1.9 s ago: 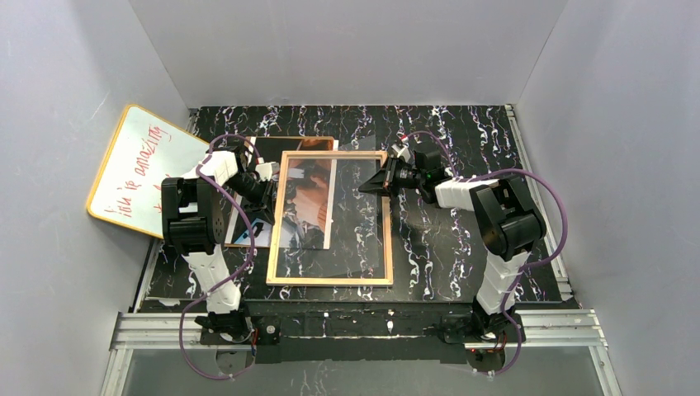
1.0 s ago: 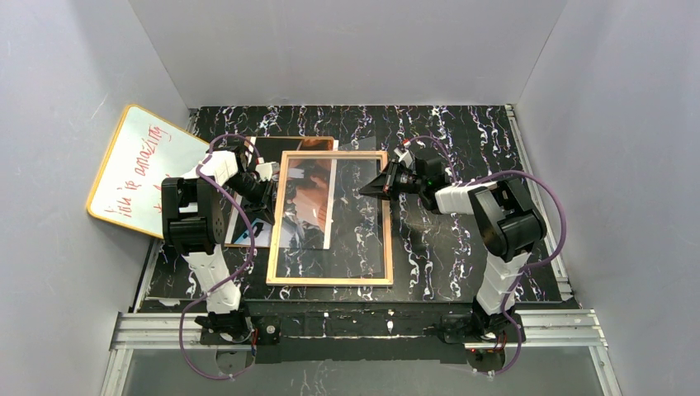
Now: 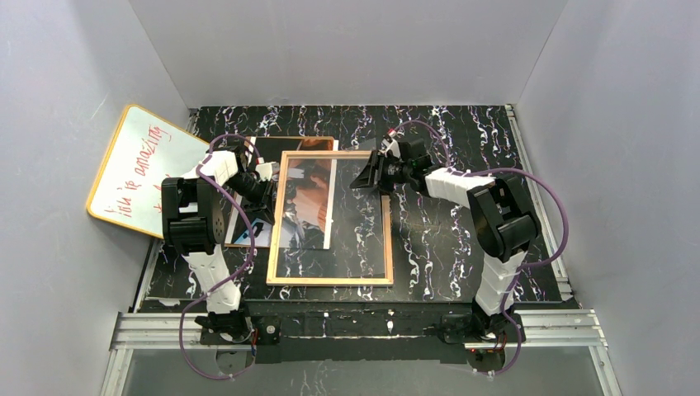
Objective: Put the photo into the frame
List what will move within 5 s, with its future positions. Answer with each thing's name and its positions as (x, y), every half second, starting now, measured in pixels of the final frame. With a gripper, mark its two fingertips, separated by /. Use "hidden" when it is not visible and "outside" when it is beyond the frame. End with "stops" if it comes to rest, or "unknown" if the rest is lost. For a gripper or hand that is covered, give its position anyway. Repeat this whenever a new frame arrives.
wooden picture frame: (331, 218) (331, 218) (331, 218) (331, 218) (331, 218) (332, 218) (332, 218) (347, 220) (374, 219) (390, 217) (390, 217)
clear glazing sheet: (330, 213) (331, 216) (331, 217) (331, 218) (331, 218) (332, 218) (332, 218) (347, 220) (374, 219) (390, 217) (390, 217)
robot's left gripper: (275, 224)/(275, 224) (275, 224)/(275, 224) (275, 225)/(275, 225) (275, 225)/(275, 225) (275, 224)/(275, 224) (276, 225)/(276, 225) (276, 225)/(276, 225) (289, 227)/(289, 227) (317, 217)/(317, 217) (331, 217)/(331, 217) (316, 221)/(316, 221)
robot's right gripper: (351, 185)/(361, 190) (352, 189)/(376, 194) (356, 188)/(382, 191) (361, 184)/(387, 186) (363, 190)/(385, 193) (359, 193)/(381, 196) (369, 168)/(392, 173) (387, 187)/(409, 195) (415, 177)/(434, 191) (443, 171)/(460, 188) (409, 164)/(429, 175)

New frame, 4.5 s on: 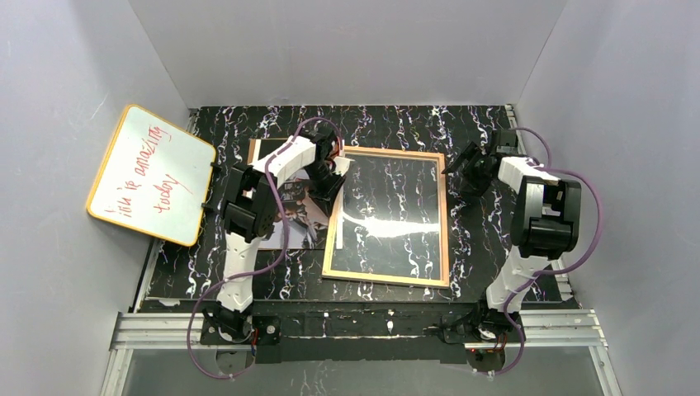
wooden picture frame: (390, 217) (390, 217) (390, 217) (393, 217) (400, 217) (407, 218) stops
clear glazing sheet: (390, 217) (390, 217) (390, 217) (393, 217) (400, 217) (407, 218) stops
printed photo with white back: (294, 194) (294, 194) (294, 194) (294, 194) (293, 194) (291, 194) (289, 194) (289, 195) (297, 186) (333, 160) (404, 136)
robot's left gripper: (331, 217)/(331, 217) (314, 220)/(314, 220) (265, 216)/(265, 216) (250, 218)/(250, 218) (247, 218)/(247, 218) (247, 218)/(247, 218) (247, 218)/(247, 218) (247, 219)/(247, 219) (248, 218)/(248, 218) (241, 197)/(254, 199) (244, 201)/(256, 203)
robot's right gripper: (444, 171)/(460, 188) (403, 163)/(423, 174) (311, 182)/(331, 183) (312, 200)/(332, 199) (327, 205)/(348, 202) (320, 206)/(341, 207) (319, 210)/(339, 213) (312, 205)/(330, 210) (323, 208)/(326, 209) (372, 156)/(372, 156) (455, 124)/(455, 124)

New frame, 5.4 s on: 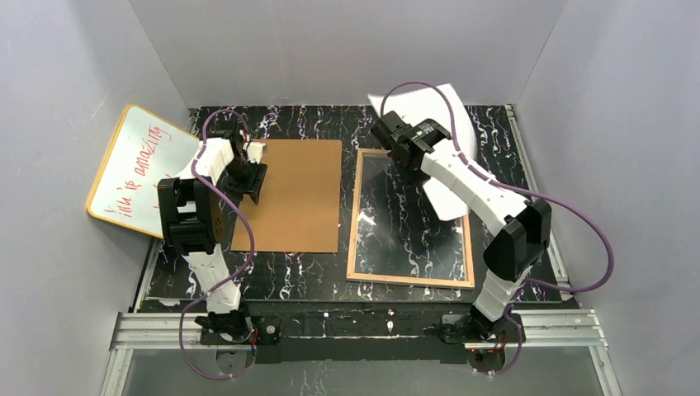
printed photo with white back: (431, 149) (411, 207) (423, 219) (425, 219) (426, 219) (425, 219) (415, 217) stops
robot's left gripper: (245, 202)/(257, 203) (246, 208)/(258, 209) (246, 207)/(258, 208) (246, 207)/(258, 208) (246, 207)/(258, 209) (245, 207)/(258, 209) (244, 208)/(258, 210) (235, 195)/(250, 199) (217, 181)/(231, 185) (225, 194)/(237, 197) (238, 200)/(244, 202)
robot's right gripper: (422, 181)/(422, 181) (382, 214)/(382, 214) (392, 217)/(392, 217) (396, 217)/(396, 217) (396, 217)/(396, 217) (393, 221)/(399, 222) (370, 216)/(401, 221) (355, 206)/(384, 214) (323, 196)/(351, 204) (322, 197)/(348, 205) (317, 192)/(343, 203)

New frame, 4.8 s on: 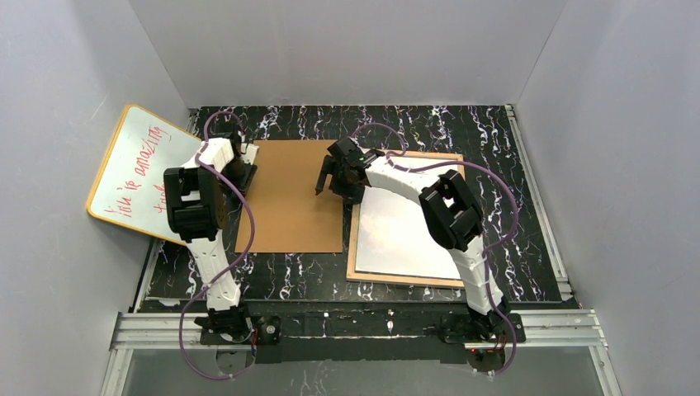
brown backing board: (294, 196) (288, 195) (283, 192) (287, 188) (291, 178) (288, 166) (282, 160) (288, 158) (298, 160) (301, 166) (298, 172)
robot's left gripper: (234, 199)/(244, 201) (241, 204)/(242, 204) (245, 207)/(245, 207) (251, 211)/(259, 212) (255, 163)/(273, 178) (258, 177)/(266, 215) (257, 179)/(262, 200) (261, 173)/(261, 173) (269, 160)/(269, 160) (277, 171)/(277, 171) (281, 171)/(281, 171)
robot's right gripper: (318, 192)/(344, 202) (317, 191)/(339, 206) (296, 173)/(309, 190) (296, 178)/(305, 188) (309, 180)/(309, 180) (316, 157)/(317, 158) (299, 159)/(299, 160) (298, 153)/(305, 172) (362, 165)/(375, 151) (351, 178)/(352, 148) (332, 187)/(334, 159)

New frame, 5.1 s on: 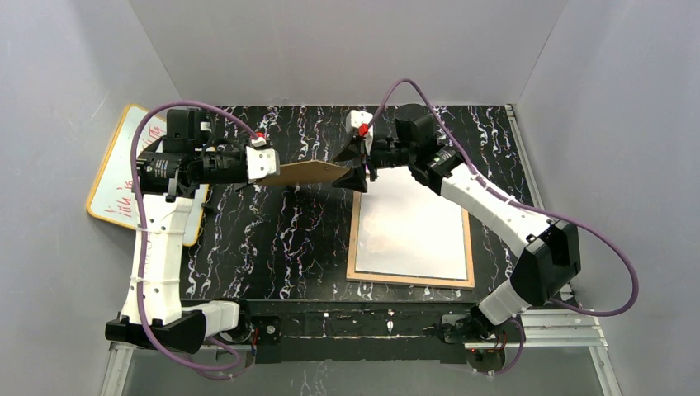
wooden picture frame: (410, 218) (410, 218) (410, 218) (410, 218) (410, 218) (410, 218) (407, 216) (390, 213) (364, 212) (355, 211) (355, 211)
clear glazing sheet: (410, 218) (410, 218) (410, 218) (410, 218) (410, 218) (410, 218) (407, 216) (390, 213) (364, 212) (355, 211) (355, 211)
printed photo with white back: (411, 217) (411, 217) (411, 217) (411, 217) (411, 217) (411, 217) (408, 215) (391, 213) (364, 211) (355, 211) (355, 211)
brown backing board: (297, 174) (310, 160) (338, 141) (405, 125) (438, 143) (446, 159) (442, 164) (422, 173) (393, 186) (372, 188) (367, 196)
robot's left gripper: (281, 171)/(281, 171) (274, 121)/(289, 159) (242, 80)/(276, 101) (303, 152)/(324, 161) (344, 194)/(359, 201) (350, 202)/(361, 205) (353, 201)/(358, 203) (335, 190)/(339, 192) (298, 190)/(300, 190) (273, 184)/(284, 187) (276, 205)/(284, 208)
robot's right gripper: (331, 184)/(333, 160) (331, 167)/(331, 166) (377, 134)/(377, 134) (442, 115)/(442, 115) (462, 149)/(462, 149) (469, 156)/(469, 156) (465, 160)/(465, 160) (453, 166)/(453, 166) (428, 176)/(428, 176) (409, 177)/(409, 177) (404, 187)/(404, 187)

